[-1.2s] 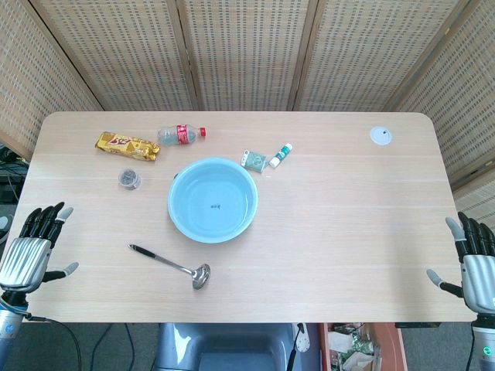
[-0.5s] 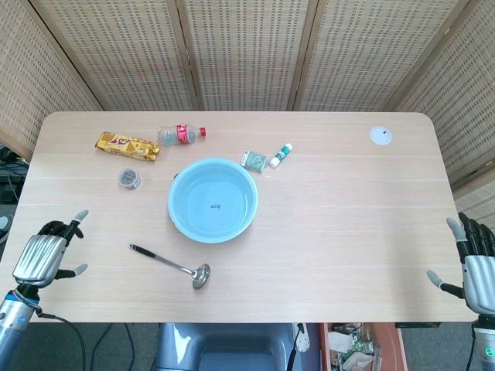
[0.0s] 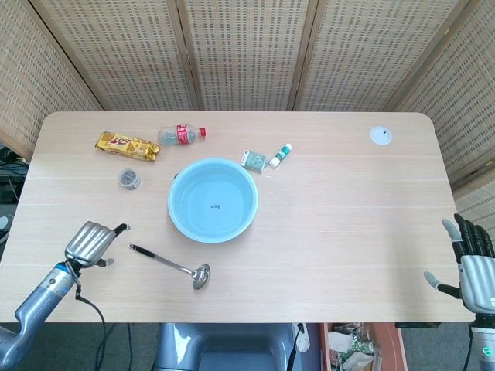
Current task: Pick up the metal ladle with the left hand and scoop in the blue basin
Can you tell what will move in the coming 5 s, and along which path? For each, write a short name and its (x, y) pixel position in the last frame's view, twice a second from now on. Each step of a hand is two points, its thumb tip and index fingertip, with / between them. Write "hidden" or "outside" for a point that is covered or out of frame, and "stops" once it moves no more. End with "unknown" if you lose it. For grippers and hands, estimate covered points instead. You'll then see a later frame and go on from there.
metal ladle with black handle: (175, 265) (175, 265) (175, 265) (175, 265) (175, 265) (175, 264) (175, 261) (177, 247) (189, 215) (195, 193) (199, 184)
left robot hand: (114, 260)/(128, 228) (134, 257)/(144, 237) (143, 257)/(151, 246) (146, 259)/(153, 249) (149, 258)/(155, 250) (150, 256)/(155, 249) (149, 252)/(153, 246) (147, 237)/(151, 230) (158, 207)/(162, 200) (166, 187)/(170, 181) (174, 178)/(178, 172)
right robot hand: (425, 272)/(443, 220) (423, 274)/(441, 220) (424, 274)/(441, 221) (424, 275)/(442, 221) (424, 275)/(442, 221) (425, 275)/(443, 221) (426, 275)/(444, 221) (425, 275)/(443, 221) (425, 274)/(443, 220) (427, 271)/(447, 217) (432, 268)/(454, 215)

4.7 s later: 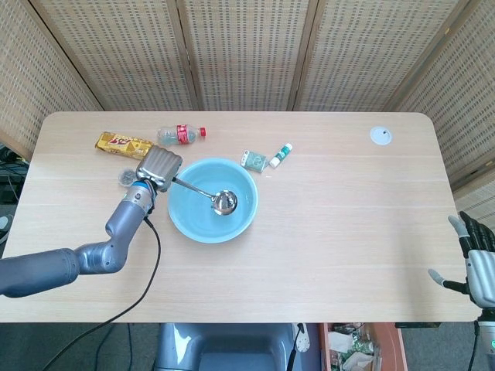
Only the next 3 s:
metal ladle with black handle: (196, 189) (201, 180) (204, 178) (209, 188) (206, 188) (202, 187) (200, 186)
left robot hand: (169, 184)/(172, 178) (178, 175)/(183, 169) (189, 176)/(194, 170) (195, 185)/(200, 179) (188, 185)/(192, 178) (178, 181)/(183, 174) (172, 179)/(178, 172)
right robot hand: (429, 270)/(449, 216) (434, 267)/(456, 213) (436, 266)/(460, 213) (438, 267)/(463, 213) (437, 267)/(461, 213) stops

